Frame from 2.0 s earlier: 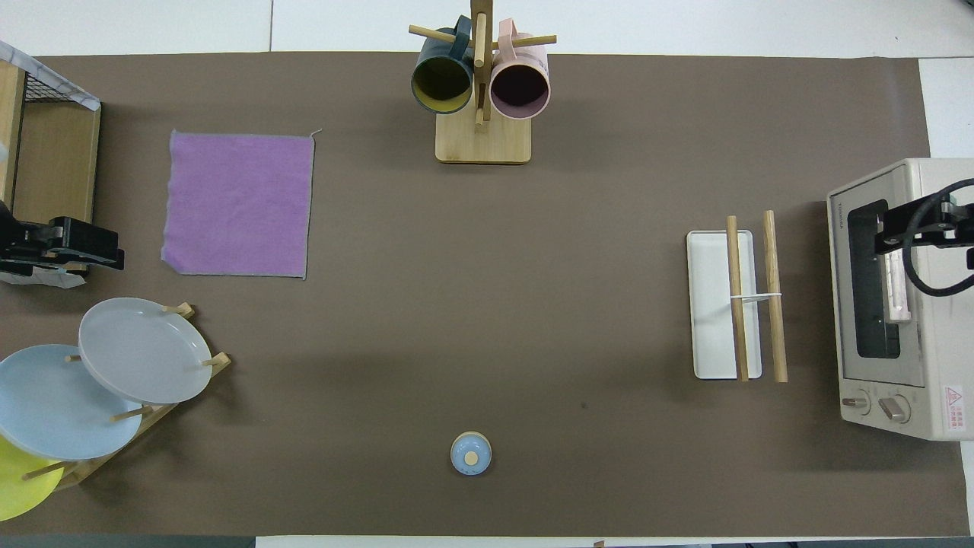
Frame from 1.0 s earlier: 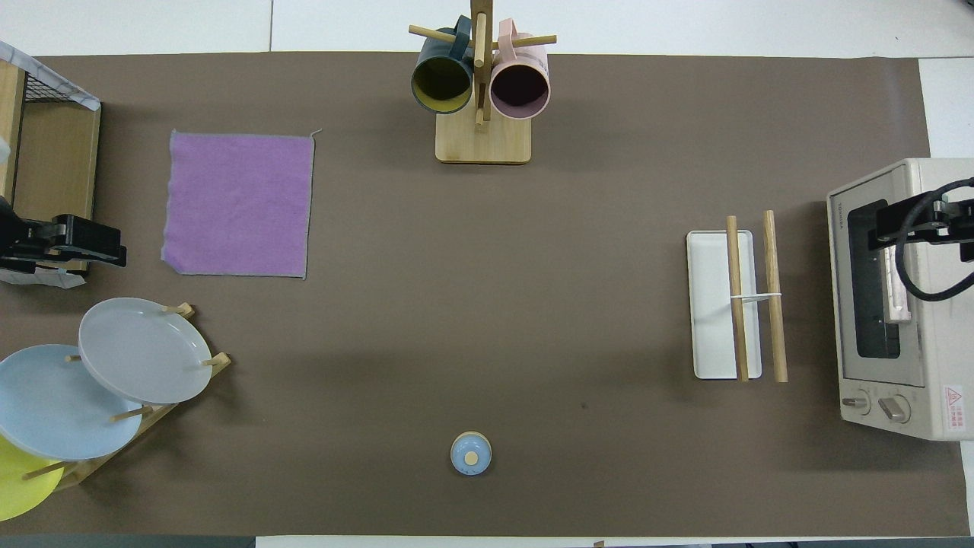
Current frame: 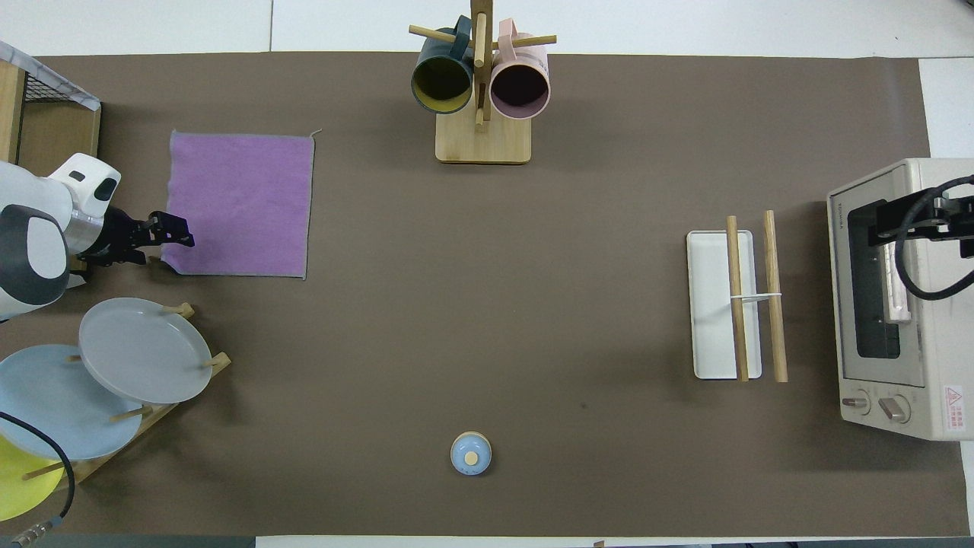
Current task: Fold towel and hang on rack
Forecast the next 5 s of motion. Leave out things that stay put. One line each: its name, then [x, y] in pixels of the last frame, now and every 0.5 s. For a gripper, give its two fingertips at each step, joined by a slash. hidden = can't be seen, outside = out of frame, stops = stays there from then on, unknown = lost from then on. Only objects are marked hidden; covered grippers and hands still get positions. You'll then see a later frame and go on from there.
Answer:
purple and grey towel: [239, 204] [239, 204] [239, 204] [240, 205] [245, 204] [299, 207] [298, 210] [298, 210] [298, 209] [296, 208] [295, 218]
robot's left gripper: [189, 239]/[143, 257] [179, 244]/[152, 255] [167, 252]/[166, 252] [166, 246]/[165, 246] [266, 224]/[265, 223] [312, 258]/[301, 254] [273, 228]/[219, 224] [292, 230]/[252, 228] [284, 231]/[268, 230] [275, 218]/[274, 218] [302, 196]/[301, 197]
robot's right gripper: [972, 247]/[884, 237] [972, 247]/[884, 237] [972, 247]/[884, 237] [972, 247]/[884, 237] [972, 247]/[884, 237] [972, 247]/[884, 237] [972, 247]/[884, 237] [972, 247]/[884, 237] [972, 247]/[884, 237] [971, 247]/[883, 237] [924, 260]/[839, 254]

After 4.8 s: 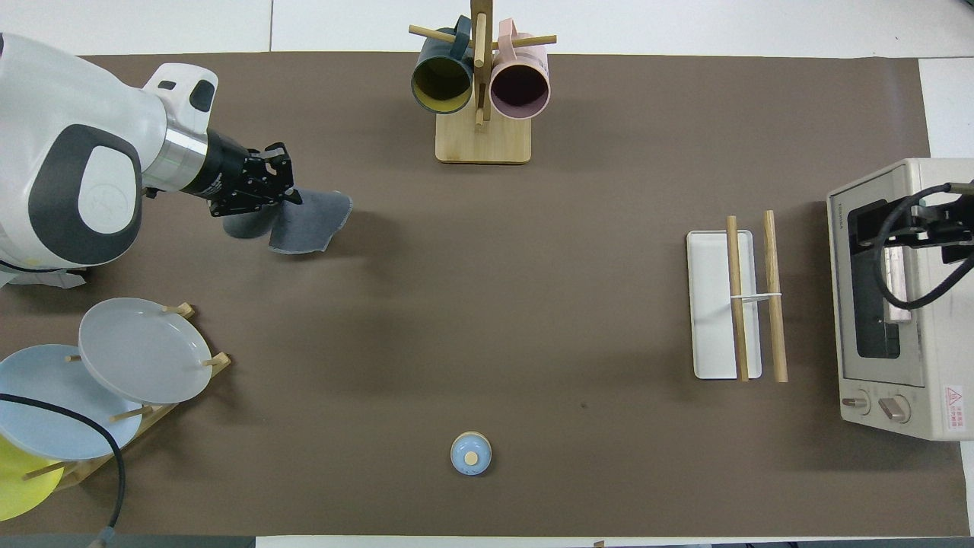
purple and grey towel: [292, 219] [299, 217] [305, 215] [311, 213] [318, 210] [324, 208] [330, 206] stops
robot's left gripper: [296, 197]/[295, 198] [302, 196]/[301, 197] [309, 196]/[308, 197] [318, 195]/[317, 196] [318, 195]/[317, 196] [325, 193]/[324, 194] [327, 191]/[326, 192] [329, 189]/[328, 191] stops
robot's right gripper: [954, 252]/[867, 244] [824, 250]/[761, 209] [694, 264]/[660, 193] [627, 254]/[618, 173] [518, 269]/[528, 190] [430, 277]/[449, 208] [361, 265]/[381, 193] [323, 280]/[337, 215] [351, 227]/[372, 163] [343, 220]/[364, 156] [323, 246]/[340, 182]

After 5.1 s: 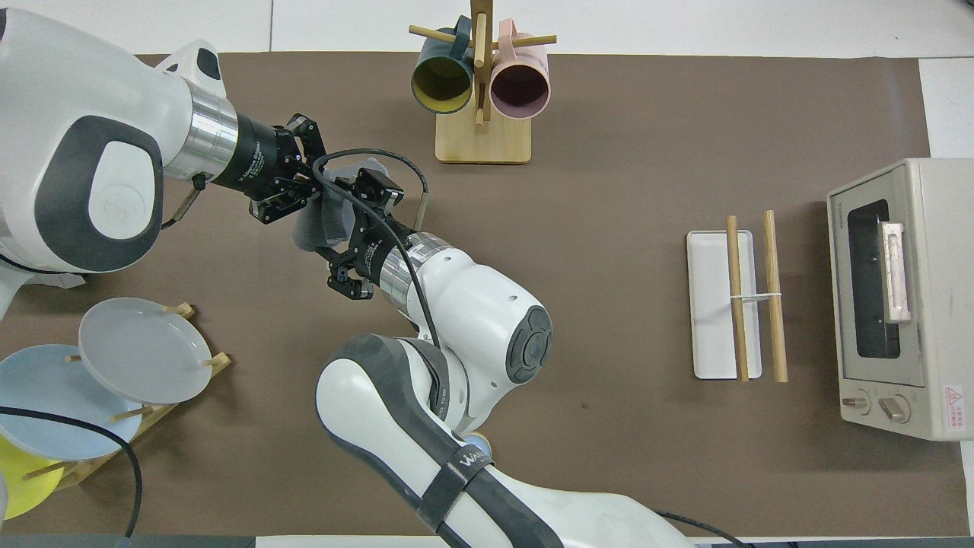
purple and grey towel: [335, 209] [333, 210] [332, 212] [330, 214] [328, 216] [327, 218] [422, 229] [582, 279] [702, 293] [742, 290] [751, 288]
robot's left gripper: [336, 185]/[335, 187] [336, 185]/[335, 187] [336, 185]/[335, 187] [340, 183]/[339, 185] [344, 166]/[332, 201] [344, 143]/[325, 211] [354, 122]/[356, 203] [327, 119]/[327, 200] [290, 129]/[260, 198] [248, 168]/[187, 203] [208, 220]/[130, 226]
robot's right gripper: [324, 246]/[341, 183] [335, 256]/[350, 195] [336, 242]/[346, 195] [343, 201]/[344, 198] [341, 203]/[342, 200] [353, 214]/[352, 210] [456, 212]/[454, 209] [603, 259]/[600, 257] [750, 276]/[746, 275] [806, 274]/[802, 274] [828, 281]/[813, 280]

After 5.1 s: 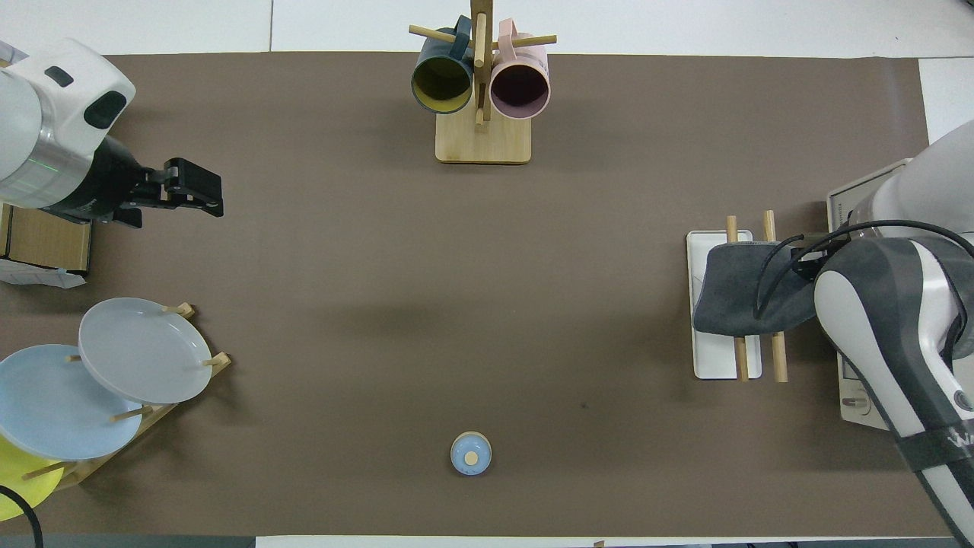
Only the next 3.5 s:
robot's left gripper: [201, 229]/[121, 231] [157, 231]/[74, 235] [115, 229]/[29, 236] [133, 236]/[46, 240] [140, 250]/[51, 253] [131, 252]/[43, 255] [115, 254]/[22, 258] [152, 251]/[69, 256]
robot's right gripper: [832, 281]/[808, 281] [860, 274]/[788, 272] [910, 243]/[828, 236] outside/[914, 237] outside/[882, 227] outside/[905, 234] stops

